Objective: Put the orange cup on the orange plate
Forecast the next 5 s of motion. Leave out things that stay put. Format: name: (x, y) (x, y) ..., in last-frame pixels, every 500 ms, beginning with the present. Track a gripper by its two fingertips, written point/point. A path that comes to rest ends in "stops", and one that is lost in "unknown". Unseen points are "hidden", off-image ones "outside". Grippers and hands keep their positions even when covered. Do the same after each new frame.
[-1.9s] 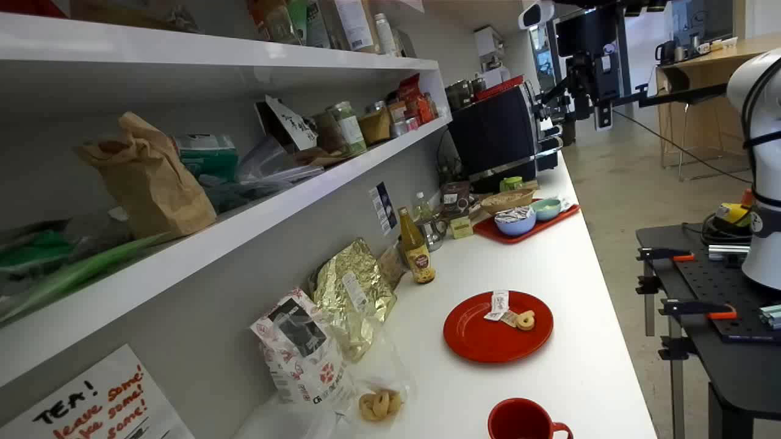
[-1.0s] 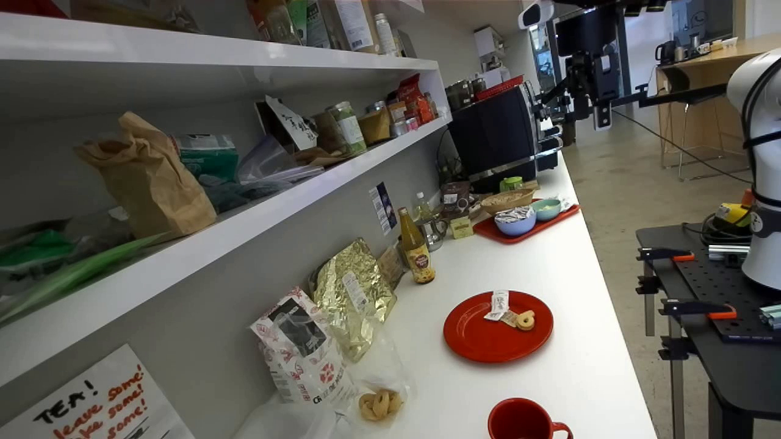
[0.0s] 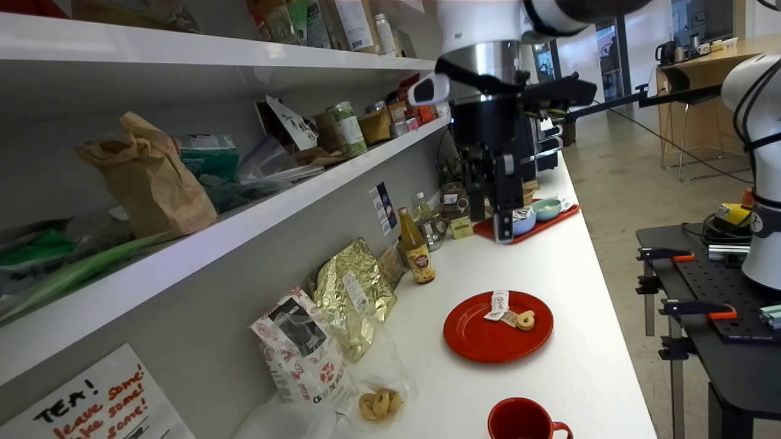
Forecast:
gripper: (476, 219)/(499, 239) (497, 322)/(523, 361) (513, 374)/(541, 433) (494, 355)/(509, 409) (493, 339)/(497, 383) (487, 306)/(485, 336) (494, 330)/(498, 365) (514, 349)/(528, 390) (516, 361)/(526, 405) (517, 372)/(523, 417) (516, 375)/(520, 420)

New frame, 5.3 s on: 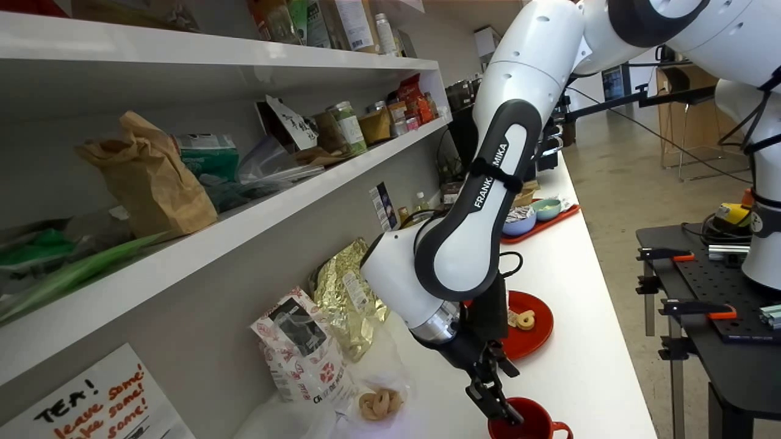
orange-red mug: (524, 428) (523, 422) (521, 411) (511, 366) (501, 322) (498, 312) (498, 315) (491, 317) (488, 324) stops
gripper: (514, 374)/(517, 418) (525, 387)/(528, 411) (519, 389)/(520, 392) (482, 325)/(482, 328) (496, 287)/(496, 290) (512, 296)/(511, 298) (508, 295)/(507, 297) (499, 300)/(498, 302) (495, 305)/(494, 308) (500, 311)/(498, 314) (504, 305)/(500, 317)

